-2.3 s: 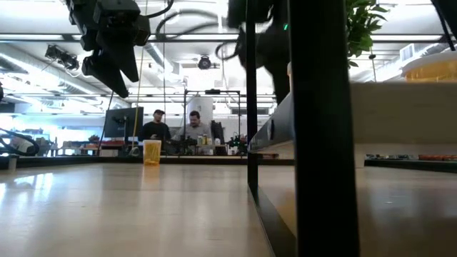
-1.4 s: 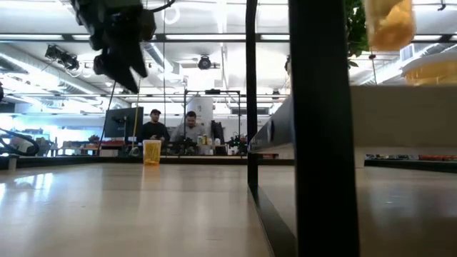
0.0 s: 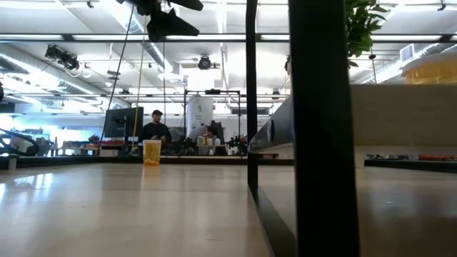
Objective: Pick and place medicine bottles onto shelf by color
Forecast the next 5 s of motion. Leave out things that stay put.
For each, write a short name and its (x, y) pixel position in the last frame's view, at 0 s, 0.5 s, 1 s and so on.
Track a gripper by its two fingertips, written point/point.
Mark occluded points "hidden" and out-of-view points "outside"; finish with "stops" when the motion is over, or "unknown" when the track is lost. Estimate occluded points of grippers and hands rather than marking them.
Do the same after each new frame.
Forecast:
robot's left gripper: (200, 34)/(204, 10) (200, 34)/(204, 10) (200, 34)/(204, 10) (200, 34)/(204, 10) (200, 34)/(205, 8) (210, 10)/outside (195, 4)/outside (184, 24)/(192, 7) (180, 29)/(188, 13) (179, 29)/(188, 13) (175, 35)/(184, 20)

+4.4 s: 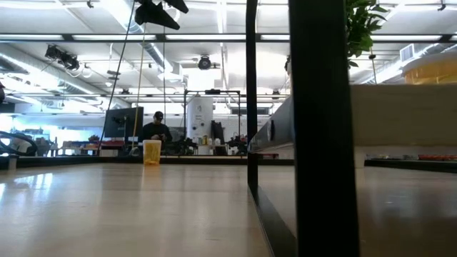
robot's left gripper: (180, 29)/(188, 13) (178, 30)/(187, 14) (167, 49)/(177, 38) (167, 49)/(177, 38) (168, 48)/(176, 38) (168, 48)/(176, 37) (167, 45)/(173, 33) stops

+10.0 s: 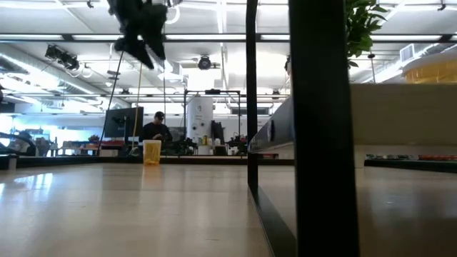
orange pill bottle with white cap: (152, 152) (152, 152) (152, 152) (152, 152) (152, 152) (152, 152) (152, 152) (159, 152) (188, 144) (229, 129) (271, 114)
robot's left gripper: (154, 68)/(166, 59) (148, 100)/(160, 97) (145, 114)/(162, 113) (141, 125)/(160, 126) (145, 133)/(163, 134) (142, 149)/(160, 151) (145, 149)/(162, 151) (153, 151)/(163, 151) (171, 147)/(183, 146) (211, 127)/(226, 119) (264, 116)/(279, 109)
robot's right gripper: outside outside (252, 4)/(270, 30) (253, 12)/(273, 35) (255, 15)/(276, 39) (255, 17)/(277, 40) (259, 24)/(280, 44) (260, 25)/(281, 45) (260, 26)/(281, 45) (298, 12)/(315, 36) outside/(341, 20)

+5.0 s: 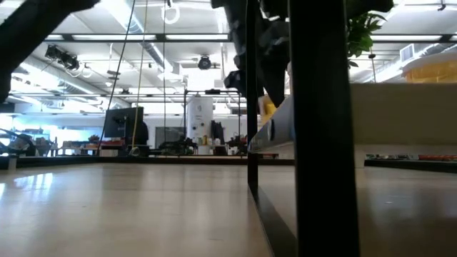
orange pill bottle with white cap: (271, 114) (284, 139) (291, 147) (295, 151) (295, 151) (295, 151) (295, 151) (295, 151) (296, 151) (299, 151) hidden
robot's left gripper: (264, 116)/(279, 109) (272, 142)/(285, 137) (278, 141)/(296, 134) (259, 99)/(277, 85) (205, 85)/(206, 76) (155, 79)/(165, 65) (156, 75)/(171, 61) (157, 75)/(171, 61) (154, 76)/(169, 63) stops
robot's right gripper: outside/(341, 20) outside/(339, 25) outside/(341, 21) outside/(374, 19) (352, 13)/(352, 36) (306, 76)/(308, 87) (299, 128)/(299, 130) (290, 141)/(296, 143) (293, 141)/(302, 144) (300, 140)/(308, 144) (307, 140)/(314, 144)

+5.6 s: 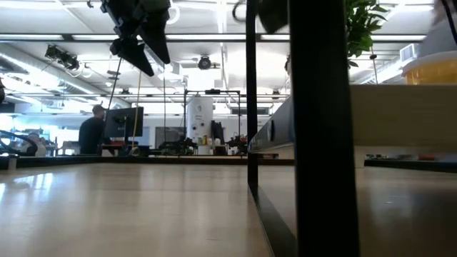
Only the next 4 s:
orange pill bottle with white cap: hidden (348, 1) hidden hidden (358, 2) (365, 9) (382, 16) (400, 23) (403, 23)
robot's left gripper: (153, 76)/(169, 64) (153, 76)/(170, 64) (149, 73)/(163, 58) (140, 69)/(151, 50) (141, 68)/(152, 50) (143, 69)/(157, 51) (146, 69)/(161, 51) (146, 69)/(161, 51) (142, 69)/(155, 50)
robot's right gripper: (317, 69)/(321, 80) outside outside outside outside outside outside/(389, 15) outside/(382, 26) outside

